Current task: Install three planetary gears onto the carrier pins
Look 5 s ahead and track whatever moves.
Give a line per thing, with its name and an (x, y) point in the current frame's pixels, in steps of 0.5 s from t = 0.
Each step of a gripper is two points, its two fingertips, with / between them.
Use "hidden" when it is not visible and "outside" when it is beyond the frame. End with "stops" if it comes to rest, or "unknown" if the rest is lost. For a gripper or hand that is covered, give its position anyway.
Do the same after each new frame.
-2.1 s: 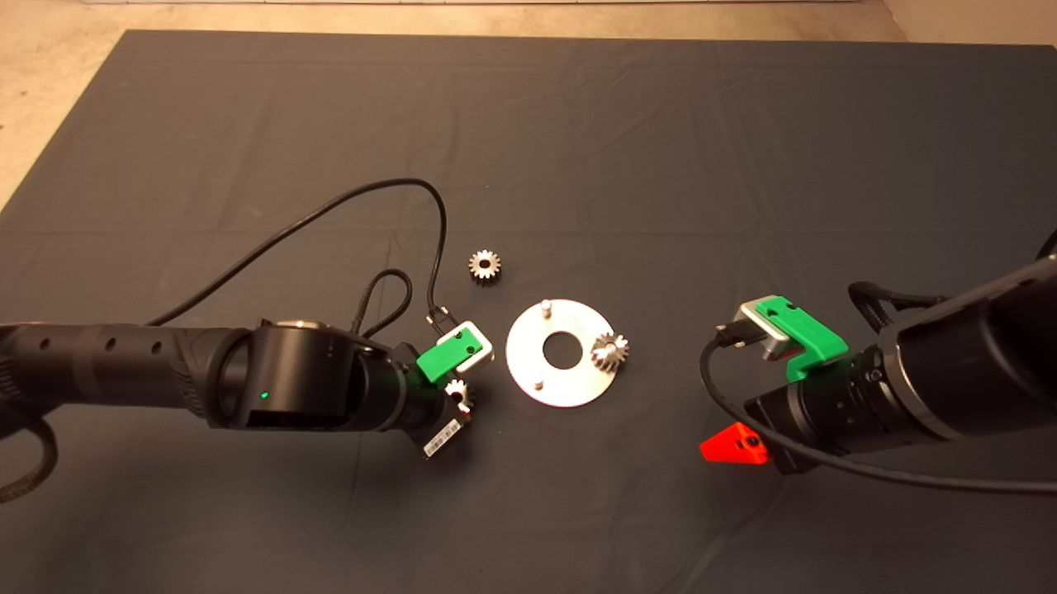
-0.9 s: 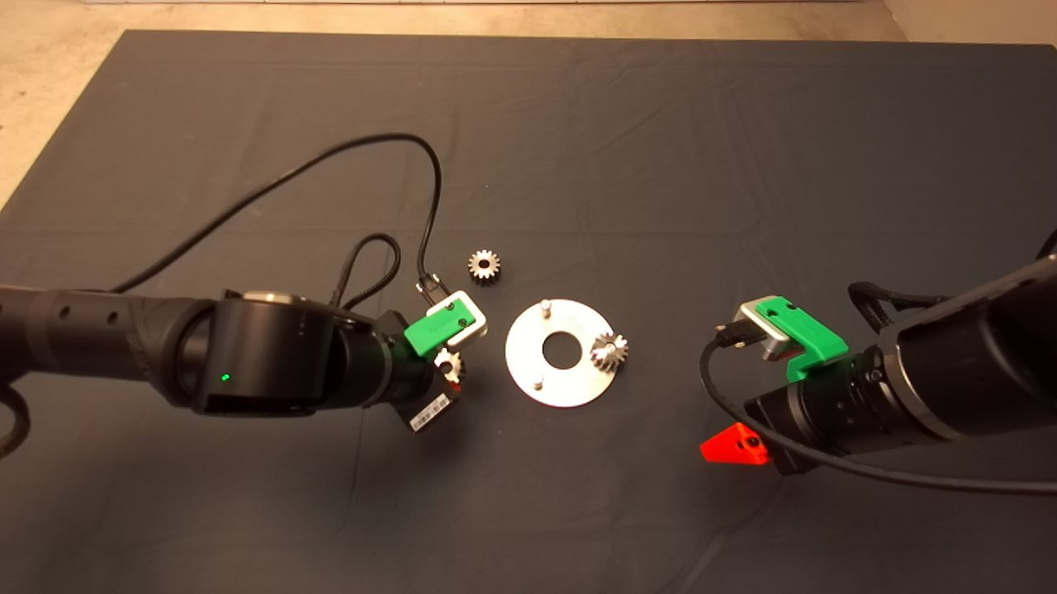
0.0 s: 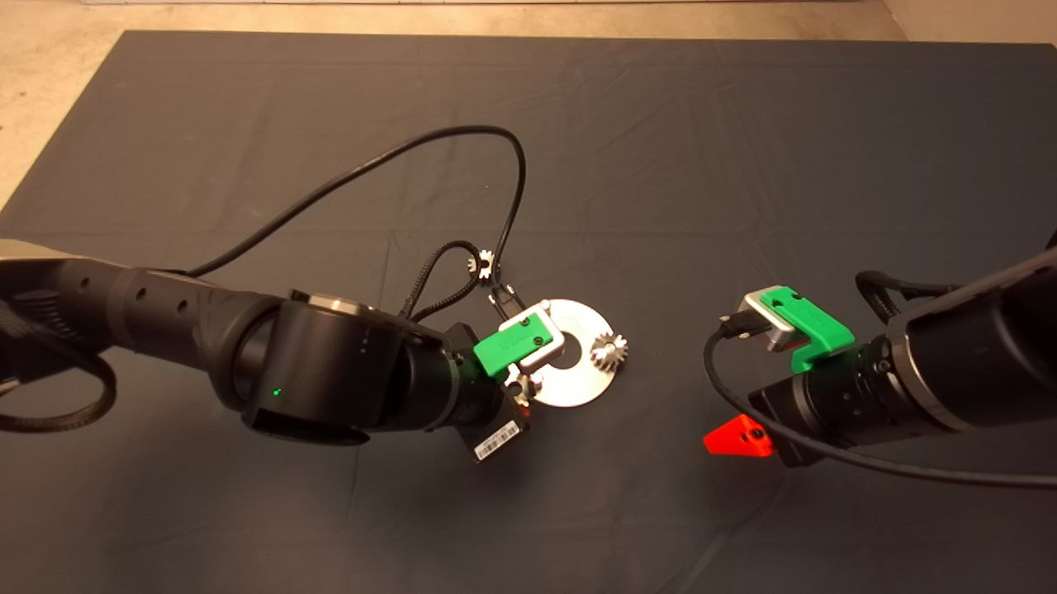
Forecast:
silver planetary gear: (522, 386) (522, 386) (525, 378) (532, 374) (538, 376) stops
robot's left gripper: (504, 385)/(518, 405) (504, 385)/(518, 406) (517, 372)/(531, 392) (531, 374)/(545, 394) (527, 371)/(541, 391) (527, 371)/(540, 390) (529, 371)/(542, 390) stops
robot's right gripper: (714, 444)/(778, 419) (714, 447)/(778, 420) (719, 481)/(782, 453) (723, 477)/(787, 450) stops

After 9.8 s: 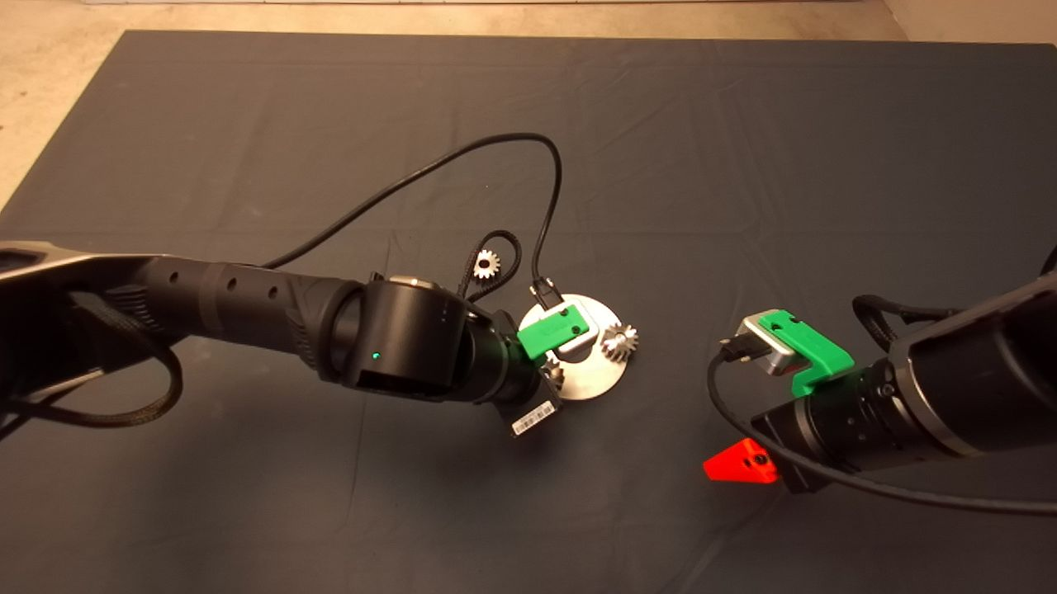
robot's right gripper: (714, 471)/(777, 444) (714, 468)/(776, 441) (714, 468)/(776, 440) (714, 465)/(776, 438) (714, 464)/(776, 437) (714, 463)/(776, 437) (714, 464)/(776, 437) (714, 457)/(777, 430) stops

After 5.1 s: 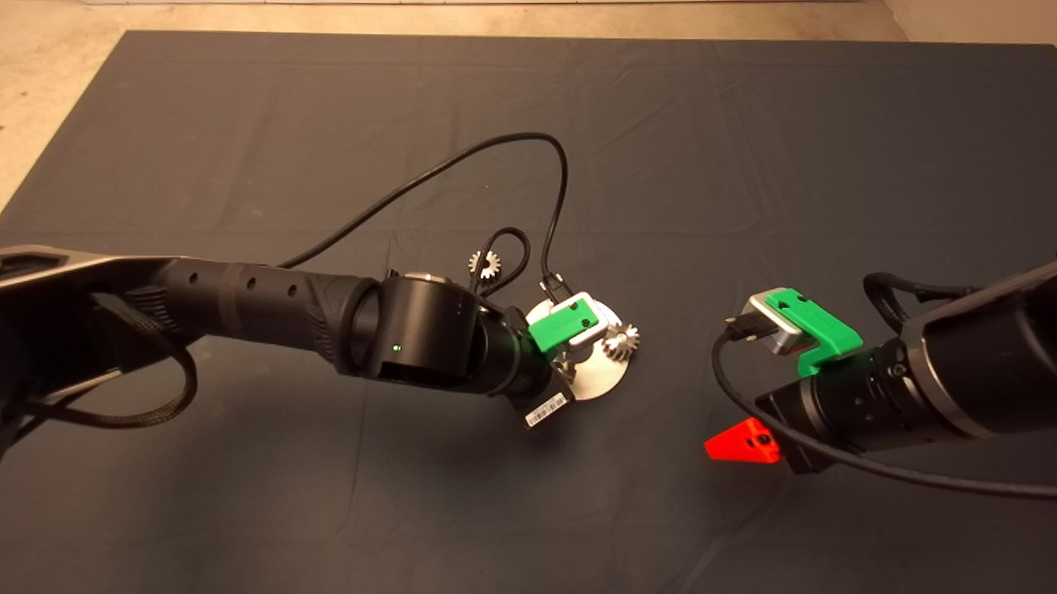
silver planetary gear: (555, 371) (560, 374) (561, 377) (560, 383) (559, 388) (553, 393) stops
robot's left gripper: (548, 368)/(560, 386) (552, 370)/(563, 389) (554, 372)/(564, 392) (546, 380)/(553, 401) (544, 385)/(551, 406) (540, 386)/(549, 414) (528, 386)/(540, 425) (482, 352)/(498, 399) (423, 329)/(441, 375) (414, 301)/(430, 344) (415, 255)/(431, 297)

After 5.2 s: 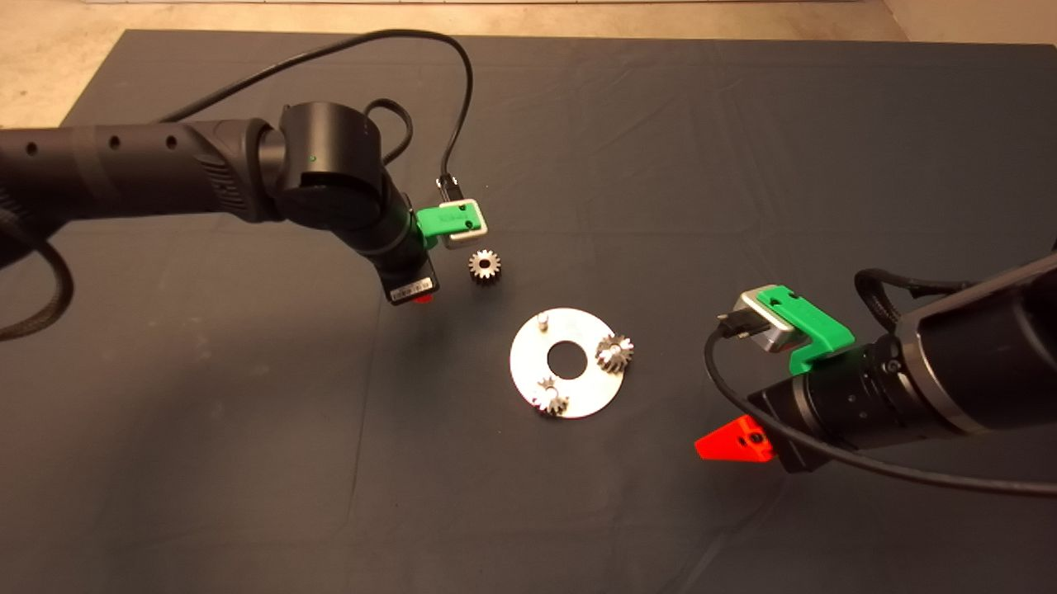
robot's left gripper: (412, 249)/(429, 290) (432, 239)/(446, 279) (441, 248)/(455, 288) (457, 244)/(471, 283) (466, 239)/(480, 278) (479, 249)/(494, 286) (477, 249)/(492, 285) (479, 250)/(494, 285) (482, 254)/(498, 289) stops
robot's right gripper: (704, 447)/(766, 420) (688, 454)/(747, 427) (684, 453)/(742, 424) (684, 451)/(742, 422) (685, 444)/(742, 415) stops

